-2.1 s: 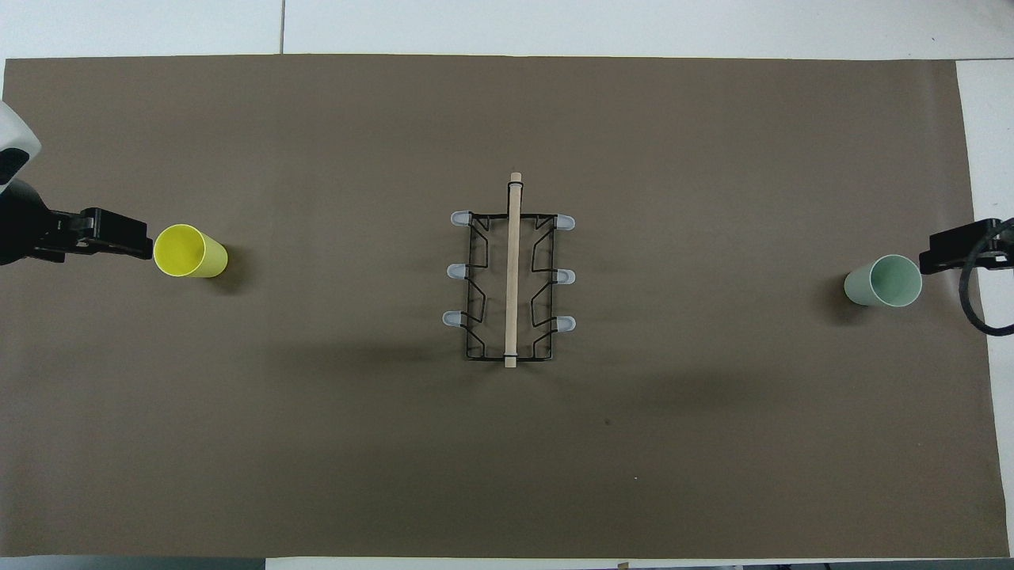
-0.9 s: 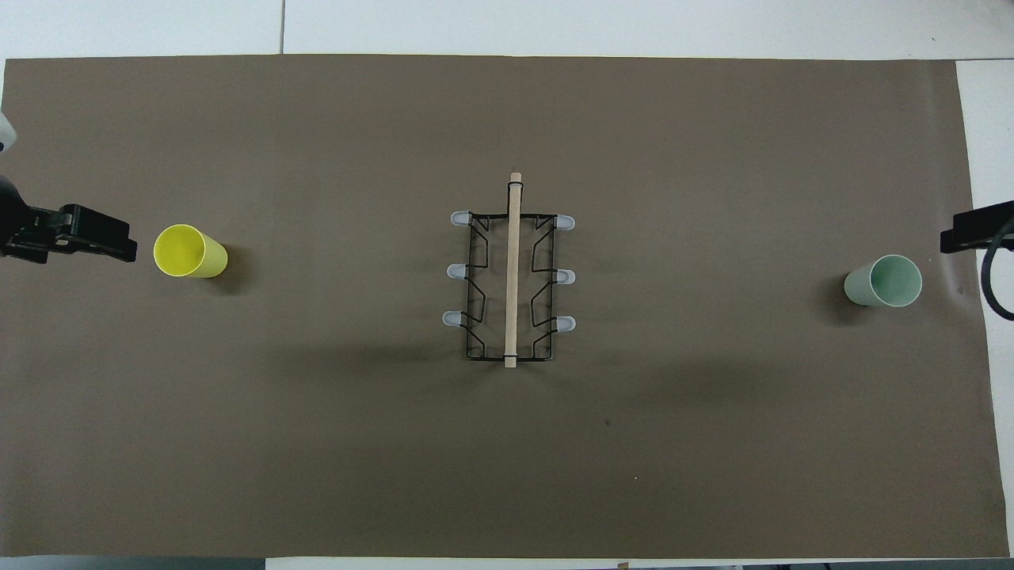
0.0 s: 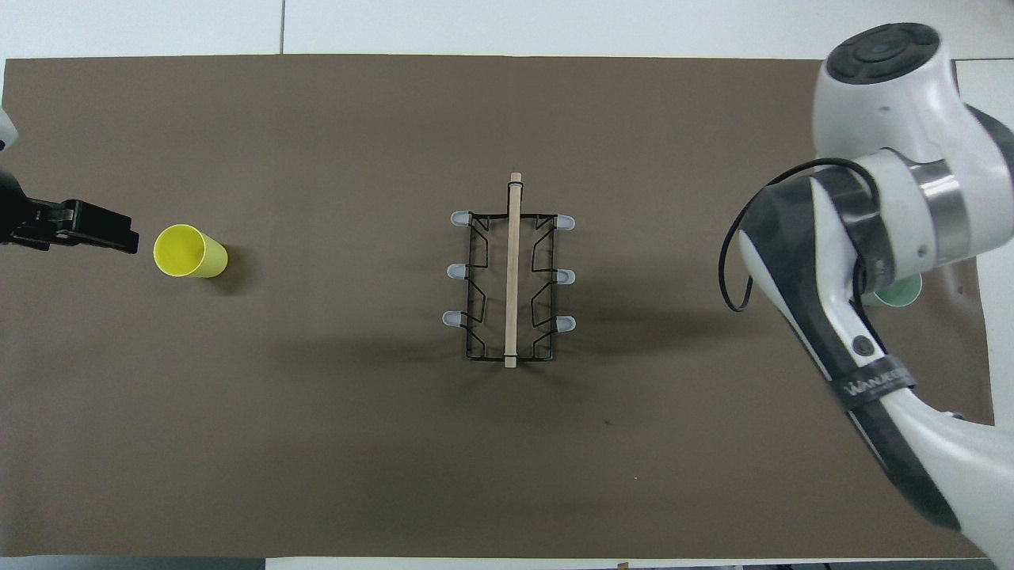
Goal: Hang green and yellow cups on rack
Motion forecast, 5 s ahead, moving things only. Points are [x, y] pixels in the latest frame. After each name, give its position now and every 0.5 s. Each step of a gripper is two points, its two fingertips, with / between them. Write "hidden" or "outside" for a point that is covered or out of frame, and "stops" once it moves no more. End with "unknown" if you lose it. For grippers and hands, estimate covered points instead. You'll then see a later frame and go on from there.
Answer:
yellow cup: [190, 252] [190, 252] [190, 252] [190, 252] [190, 252] [190, 252] [190, 252] [190, 252] [197, 241] [186, 217] [268, 215]
pale green cup: [884, 282] [884, 282] [884, 282] [884, 282] [885, 282] [887, 281] [889, 280] [902, 279] hidden hidden [795, 283]
robot's left gripper: [127, 241]/[43, 240] [132, 253]/[49, 263] [127, 226]/[64, 263] [125, 185]/[97, 245] [119, 196]/[111, 254] [152, 219]/[153, 274] [177, 227]/[191, 279] [182, 231]/[198, 281] [208, 230]/[220, 265] [183, 194]/[193, 233] [259, 185]/[248, 225]
robot's right gripper: [907, 259]/[828, 283] [885, 235]/[849, 294] [833, 229]/[825, 290] [826, 247]/[839, 303] [843, 250]/[860, 304] [859, 250]/[879, 303] [880, 249]/[898, 302] [901, 251]/[904, 291] [936, 238]/[910, 279] [896, 249]/[859, 283] [804, 272]/[770, 300]

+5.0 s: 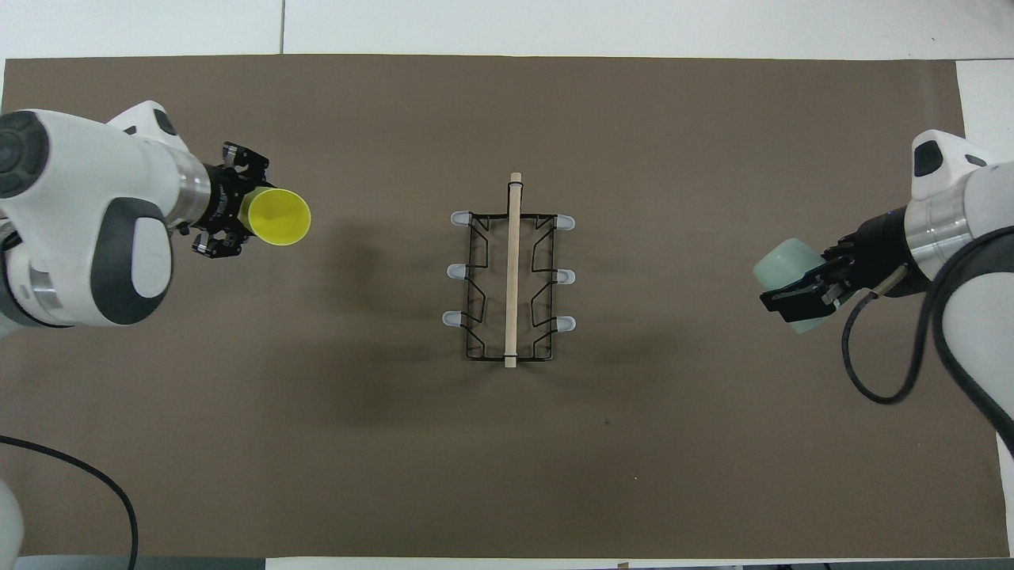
yellow cup: [274, 215] [363, 250] hidden [412, 308] [421, 314] [428, 317] hidden [457, 323] stops
pale green cup: [795, 283] [734, 274] [669, 274] [624, 287] [597, 290] [585, 292] [560, 301] [560, 306] [557, 319] [558, 327] [559, 329]
robot's left gripper: [268, 187]/[256, 227] [364, 226]/[342, 263] [402, 271]/[378, 309] [410, 282]/[387, 320] [418, 279]/[395, 318] [428, 281]/[404, 321] [450, 298]/[426, 337] [450, 288]/[406, 343] [329, 250]/[261, 281] [222, 249]/[148, 253] [152, 236]/[70, 236]
robot's right gripper: [799, 273]/[767, 301] [723, 254]/[706, 286] [629, 245]/[610, 280] [610, 262]/[590, 300] [586, 266]/[564, 302] [581, 267]/[558, 303] [553, 279]/[529, 313] [558, 286]/[534, 318] [550, 300]/[526, 332] [553, 303]/[529, 336] [557, 305]/[532, 338]

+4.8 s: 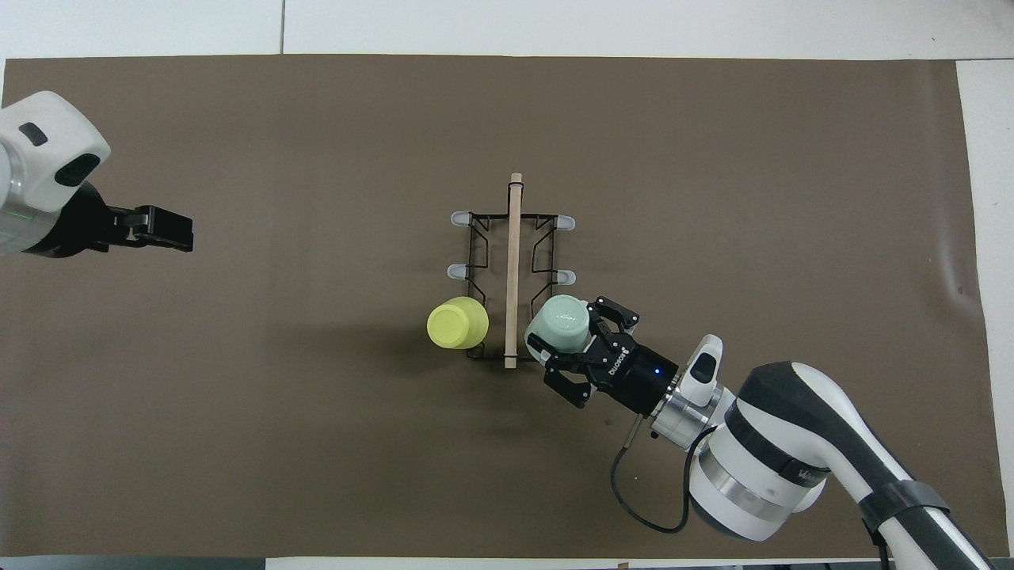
robot's left gripper: [181, 239]/[102, 241] [130, 243]/[47, 243] stops
robot's right gripper: [555, 304]/[530, 337] [559, 304]/[531, 341] [562, 293]/[526, 342] [600, 243]/[566, 298] [713, 212]/[692, 276] [840, 228]/[803, 282] [976, 237]/[907, 272] [986, 236]/[899, 260] [1004, 258]/[912, 268] [1011, 266]/[920, 274] outside/[931, 261]

